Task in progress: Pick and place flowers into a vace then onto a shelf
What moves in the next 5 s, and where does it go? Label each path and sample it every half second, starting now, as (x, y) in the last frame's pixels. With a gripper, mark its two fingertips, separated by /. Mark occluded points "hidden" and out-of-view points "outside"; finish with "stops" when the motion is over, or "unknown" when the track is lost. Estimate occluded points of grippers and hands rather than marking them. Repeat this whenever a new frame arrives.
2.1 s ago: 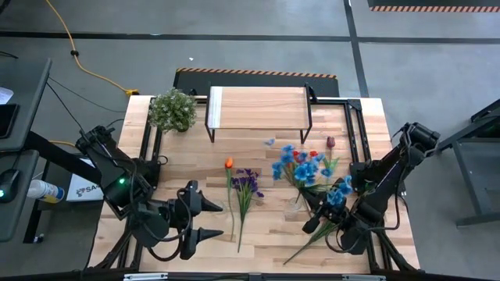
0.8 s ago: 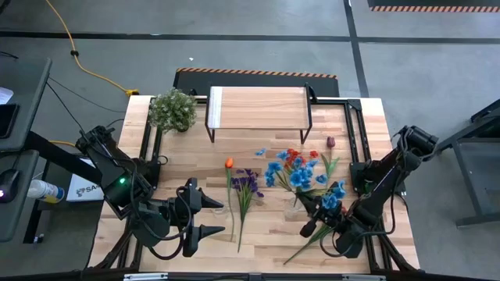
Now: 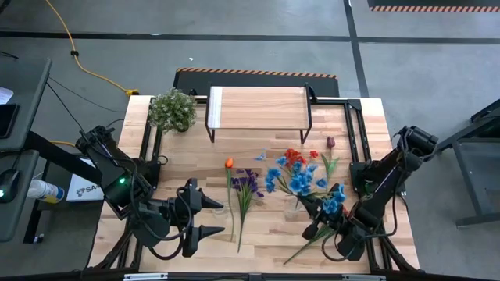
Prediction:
blue flower bunch: (298, 184) (292, 186) (289, 187) (283, 192) (281, 196) (284, 196) (284, 197) (283, 201) (285, 202) (289, 203) (292, 203)
clear glass vase: (292, 208) (292, 211) (291, 212) (291, 214) (291, 219) (292, 222) stops
robot's right gripper: (297, 194)/(297, 194) (291, 198)/(291, 198) (291, 198)/(291, 197) (289, 203)/(291, 199) (289, 207)/(290, 205) (292, 214)/(292, 213) (291, 215)/(292, 214) (291, 220)/(292, 216) (291, 221)/(292, 218) (291, 223)/(292, 219) (294, 228)/(294, 224)

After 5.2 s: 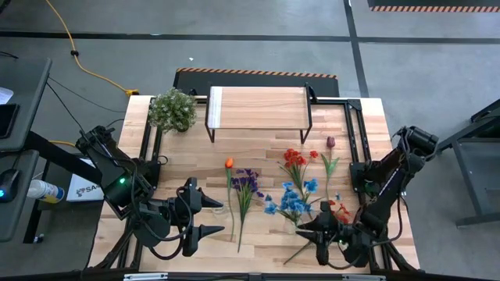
robot's left gripper: (223, 205)/(225, 229) (223, 205)/(224, 229) (223, 207)/(224, 231) (223, 211)/(223, 235) (219, 221)/(217, 245) (209, 233)/(205, 258) (205, 232)/(200, 258) (197, 235)/(192, 259) (188, 245)/(187, 269) (190, 256)/(191, 279) (210, 270)/outside
robot's right gripper: (295, 233)/(296, 229) (301, 255)/(301, 250) (308, 266)/(306, 261) (314, 271)/(311, 266) outside/(314, 277) outside outside outside outside outside outside

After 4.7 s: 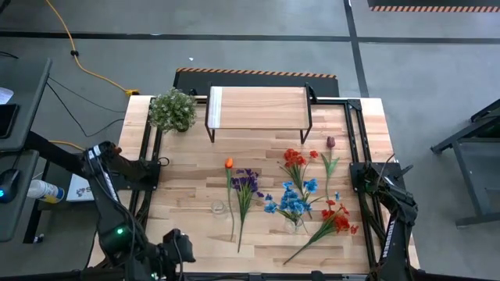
robot's left gripper: (195, 262)/outside (219, 276)/outside (226, 273)/outside (219, 260)/(230, 275) (209, 257)/(221, 271) (207, 258)/(220, 271) (188, 233)/(202, 246) (200, 191)/(214, 205) (212, 158)/(228, 169) (206, 151)/(221, 162) (205, 158)/(221, 167)

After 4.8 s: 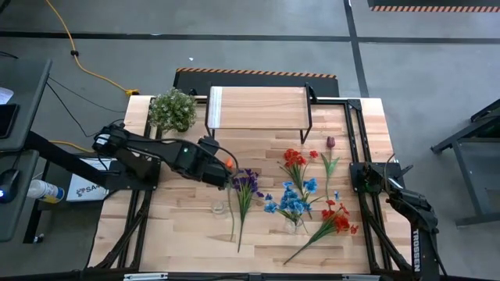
robot's left gripper: (202, 153)/(217, 163) (206, 161)/(221, 170) (216, 163)/(230, 170) (220, 169)/(233, 175) (220, 171)/(234, 176) (218, 177)/(232, 181) (219, 176)/(228, 179) (220, 173)/(228, 176) stops

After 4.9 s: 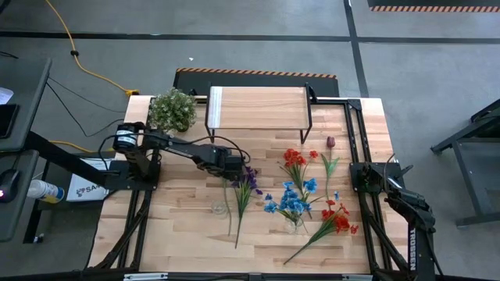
orange tulip: (226, 190) (225, 190) (217, 186) (219, 178) (223, 165) (228, 140) (226, 127) (227, 132) (238, 146) (242, 166) (247, 193)
clear glass vase: (220, 208) (220, 208) (197, 215) (192, 216) stops
robot's left gripper: (220, 171)/(228, 173) (219, 172)/(225, 174) (223, 168)/(225, 169) (230, 164)/(231, 165) (232, 147)/(233, 147) (235, 117)/(237, 118) (233, 108)/(235, 109) (233, 115)/(234, 116) (244, 130)/(245, 131) (248, 151)/(249, 153) (254, 181)/(255, 184)

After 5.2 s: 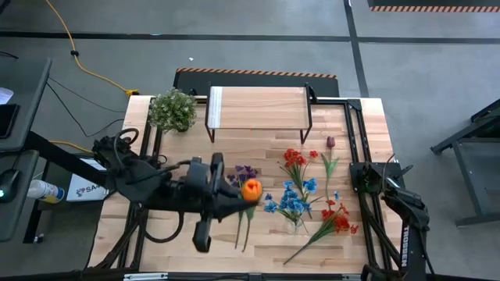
orange tulip: (250, 206) (254, 232) (257, 259) (265, 263) (270, 264) (273, 266) (274, 268) (275, 270) (275, 271) (278, 269) (280, 268)
robot's left gripper: (259, 201)/(259, 204) (257, 245)/(255, 249) (263, 266)/(261, 270) (273, 265)/(272, 268) (282, 266)/(281, 269) stops
robot's right gripper: outside outside outside outside/(302, 273) (285, 273)/(293, 257) (278, 267)/(286, 251) (270, 269)/(278, 252) (270, 267)/(277, 251) (267, 265)/(274, 251) (268, 260)/(272, 252) (272, 252)/(272, 251)

